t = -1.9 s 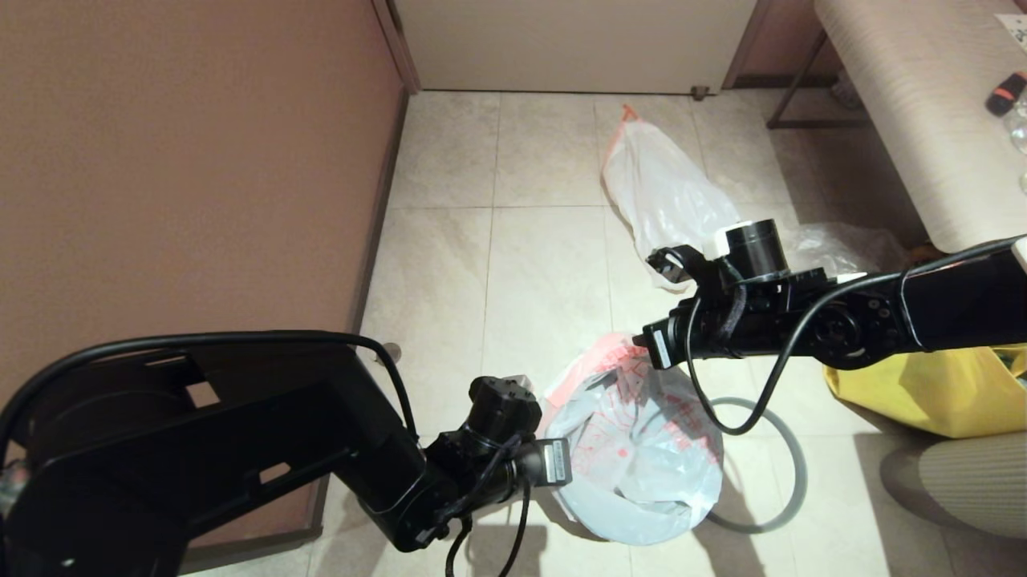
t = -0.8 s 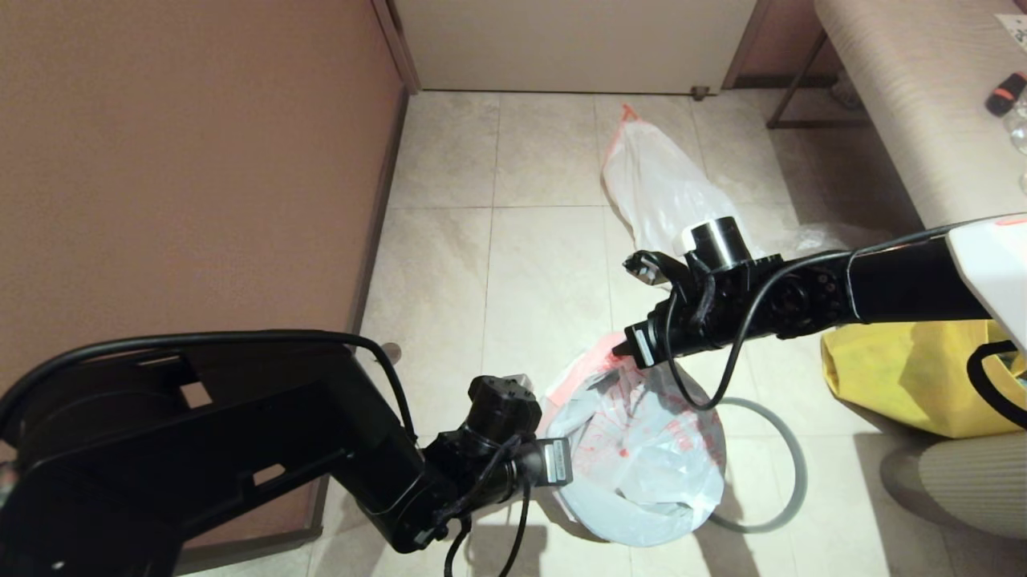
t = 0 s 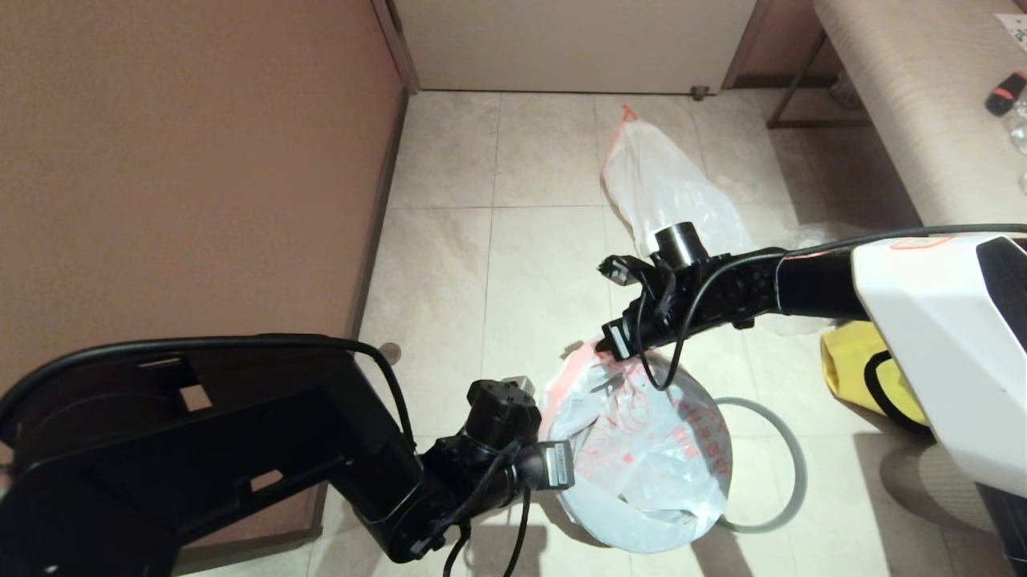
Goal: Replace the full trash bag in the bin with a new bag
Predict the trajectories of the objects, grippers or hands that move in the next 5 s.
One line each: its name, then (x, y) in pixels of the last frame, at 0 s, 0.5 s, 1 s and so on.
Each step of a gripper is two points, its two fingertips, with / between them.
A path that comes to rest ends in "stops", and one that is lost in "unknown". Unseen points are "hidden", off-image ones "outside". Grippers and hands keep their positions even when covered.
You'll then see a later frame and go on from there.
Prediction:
white plastic bag with red print: (636, 442) (640, 457) (627, 447) (604, 430) (597, 438) stops
round gray trash bin: (639, 455) (643, 466) (627, 458) (605, 441) (597, 447) stops
robot's left gripper: (561, 453)/(567, 452) (563, 448)/(569, 448) (548, 437)/(554, 437) (520, 415)/(529, 414) (496, 407)/(538, 406) (446, 399)/(458, 400) (460, 312)/(462, 312) (472, 306)/(473, 306) (452, 304)/(453, 304) (453, 286)/(454, 286) (461, 284)/(462, 284)
robot's right gripper: (597, 346)/(598, 346) (594, 363)/(595, 363) (609, 306)/(610, 306) (749, 350)/(750, 350) (921, 448)/(923, 447) (892, 472)/(893, 471) (703, 425)/(705, 424) (621, 438)/(622, 438) (599, 482)/(601, 482) (588, 487)/(589, 487) (594, 464)/(595, 464)

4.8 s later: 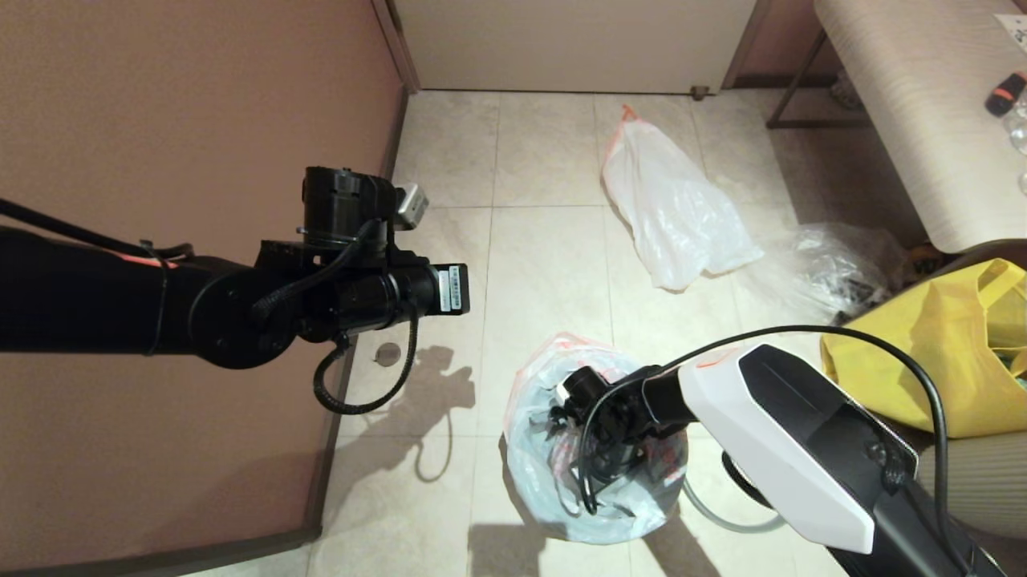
gray bin rim ring: (741, 465) (741, 465) (741, 465) (741, 465) (741, 465) (741, 465) (741, 465) (741, 465) (741, 465) (741, 465) (748, 493)
robot's left gripper: (458, 283)/(459, 283) (462, 281)/(463, 281) (467, 276)/(468, 276) (473, 276)/(474, 276) (492, 293)/(493, 293) (484, 293)/(485, 293) (478, 286)/(480, 287) (491, 300)/(492, 300) (502, 318)/(503, 318) (509, 323)/(511, 323) (511, 325)/(512, 325)
robot's right gripper: (597, 478)/(598, 478) (594, 470)/(595, 469) (594, 471)/(594, 470) (591, 467)/(591, 466) (589, 480)/(590, 479) (717, 467)/(718, 467) (800, 441)/(801, 441) (828, 457)/(830, 457) (817, 476)/(839, 473) (791, 469)/(830, 465) (795, 490)/(815, 487)

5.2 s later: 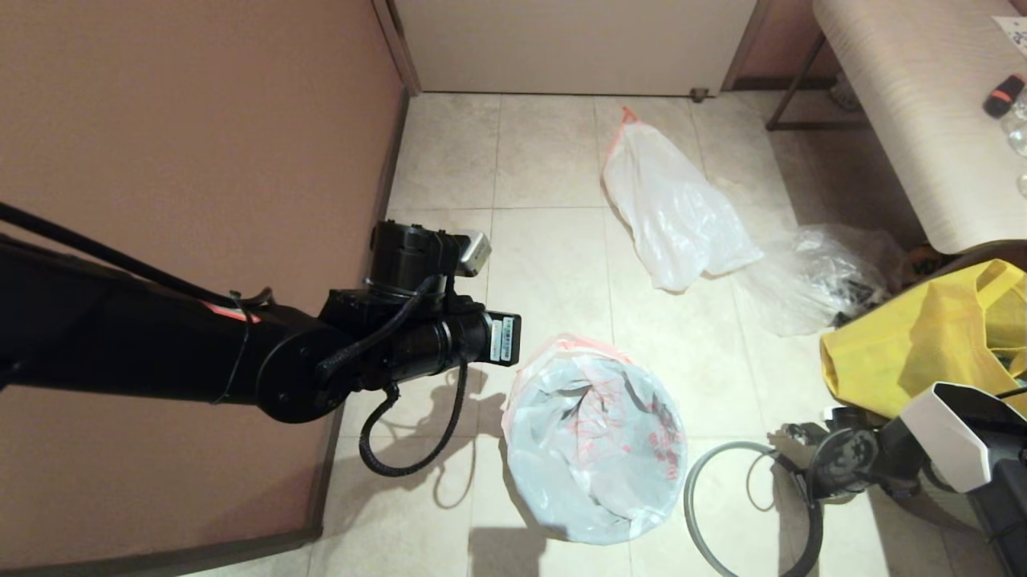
gray bin rim ring: (753, 515) (763, 490) (781, 438) (799, 368) (724, 356) (620, 394) (593, 431) (602, 441) stops
robot's left gripper: (512, 325)/(513, 325) (519, 314)/(520, 314) (506, 299)/(508, 299) (469, 263)/(470, 263) (430, 252)/(432, 252) (434, 258)/(436, 258) (440, 263)/(442, 264) (439, 260)/(441, 260) (443, 260)/(444, 261) (448, 263)/(450, 263) (456, 270)/(458, 270)
robot's right gripper: (807, 489)/(813, 488) (829, 478)/(835, 477) (857, 423)/(864, 422) (888, 343)/(897, 341) (830, 332)/(839, 330) (698, 369)/(705, 367) (675, 408)/(682, 406) (685, 421)/(692, 420) (697, 436)/(704, 435) (688, 421)/(694, 420) (678, 429)/(685, 428)

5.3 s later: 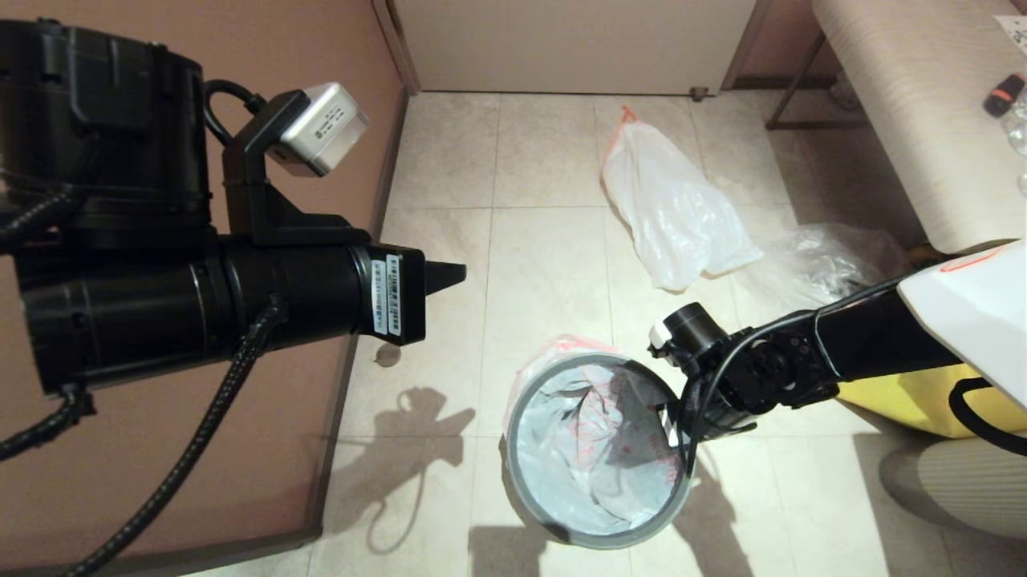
robot's left gripper: (458, 271)/(460, 271) (457, 270)/(459, 271) (465, 278)/(466, 279) (474, 296)/(475, 296) (517, 414)/(518, 415) (534, 462)/(534, 462) (522, 462)/(523, 463) (518, 469)/(518, 469) (517, 461)/(517, 461) (519, 450)/(520, 451) (525, 440)/(526, 440)
robot's right gripper: (681, 430)/(687, 428) (678, 437)/(684, 435) (675, 436)/(681, 434) (672, 431)/(678, 429) (665, 429)/(671, 428) (669, 433)/(675, 431) (666, 431)/(672, 430) (656, 431)/(683, 426) (675, 430)/(732, 421) (677, 439)/(742, 429) (680, 443)/(746, 430)

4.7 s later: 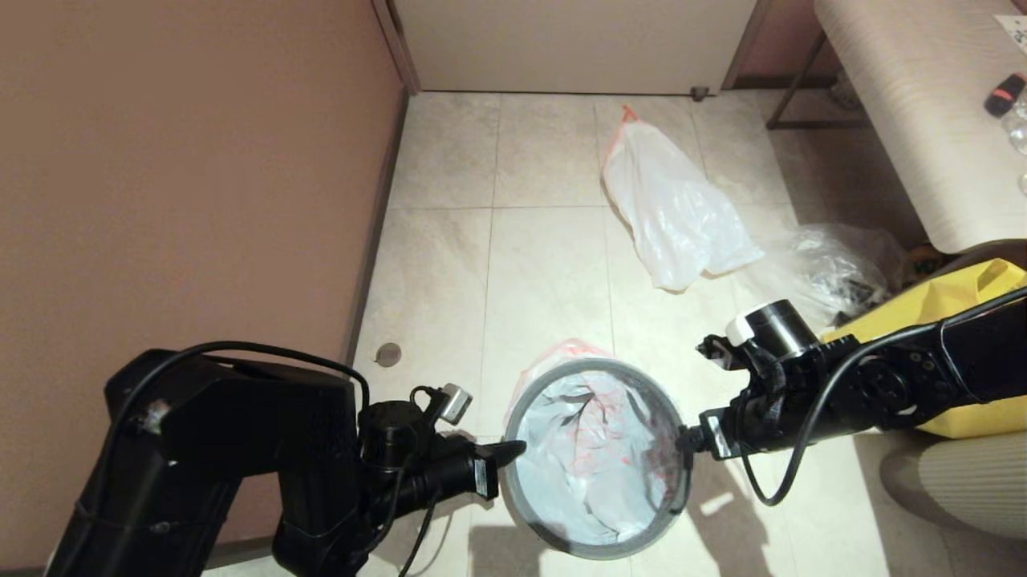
robot's left gripper: (520, 447)/(521, 447) (526, 437)/(527, 437) (524, 433)/(524, 433) (526, 435)/(527, 435) (528, 436)/(529, 436) (526, 438)/(527, 438) (551, 417)/(552, 417) (399, 392)/(400, 393) (19, 413)/(22, 414) outside outside
robot's right gripper: (680, 443)/(744, 431) (678, 441)/(744, 428) (685, 453)/(691, 452) (666, 459)/(666, 459) (662, 458)/(663, 458) (672, 452)/(673, 452) (740, 447)/(741, 447) (1010, 531)/(1012, 530) outside stops

